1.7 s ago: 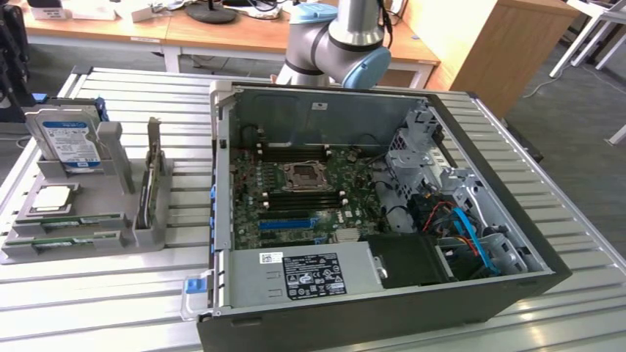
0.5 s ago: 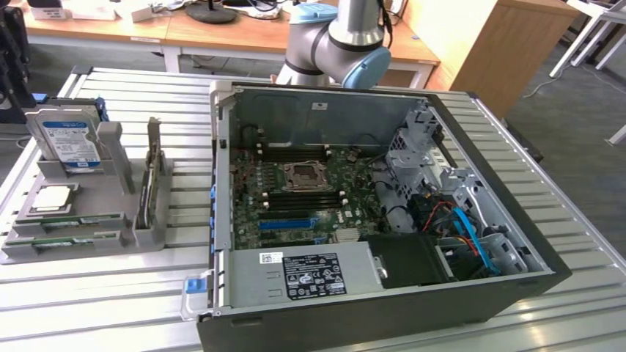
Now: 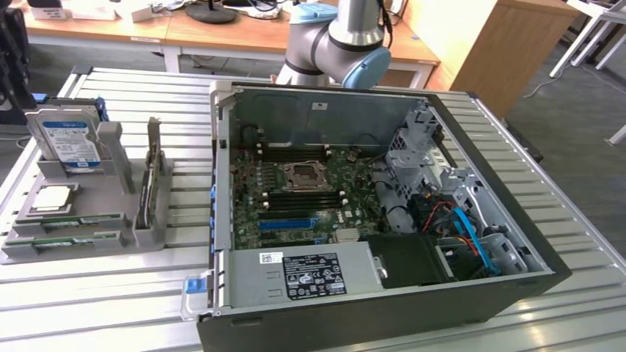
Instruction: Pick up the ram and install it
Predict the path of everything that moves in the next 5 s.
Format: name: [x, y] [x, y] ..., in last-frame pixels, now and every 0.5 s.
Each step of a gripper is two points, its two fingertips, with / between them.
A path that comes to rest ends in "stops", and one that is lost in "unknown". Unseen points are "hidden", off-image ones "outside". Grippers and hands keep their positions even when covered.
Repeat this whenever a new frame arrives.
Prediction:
black robot gripper: [14, 124]/[27, 108] [14, 125]/[28, 109] [15, 126]/[28, 110] [16, 128]/[29, 111] [17, 129]/[30, 112] [18, 130]/[30, 113] [18, 131]/[31, 115] [19, 133]/[32, 116] stops

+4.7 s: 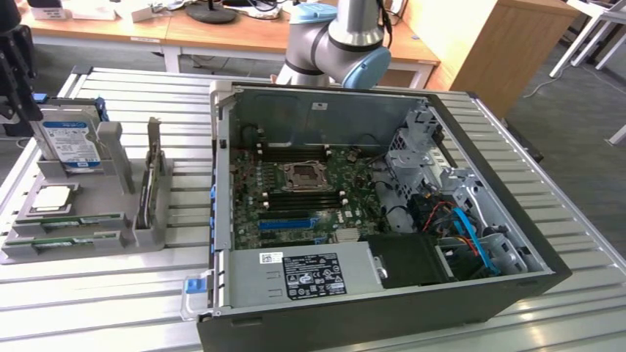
black robot gripper: [21, 136]/[33, 119] [21, 137]/[34, 121] [22, 138]/[35, 122] [22, 139]/[35, 123] [23, 140]/[36, 124] [24, 142]/[37, 125] [25, 143]/[37, 126] [25, 144]/[38, 128] stops

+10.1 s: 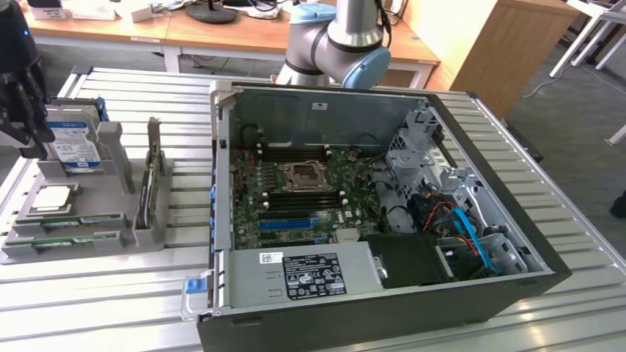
black robot gripper: [34, 157]/[46, 141] [35, 158]/[47, 142] [35, 159]/[47, 143] [35, 159]/[47, 143] [36, 161]/[48, 145] [38, 163]/[50, 147] [40, 166]/[51, 149] [42, 169]/[53, 152] [43, 171]/[54, 154] stops

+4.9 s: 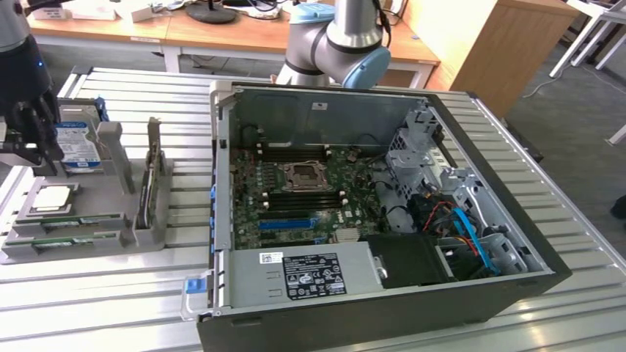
black robot gripper: [45, 175]/[56, 158] [46, 177]/[57, 160] [48, 179]/[58, 163] [49, 182]/[60, 165] [51, 185]/[61, 168] [52, 187]/[62, 171] [53, 189]/[63, 173] [54, 191]/[64, 175] [52, 193]/[63, 177] [51, 196]/[61, 179] [50, 198]/[60, 181]

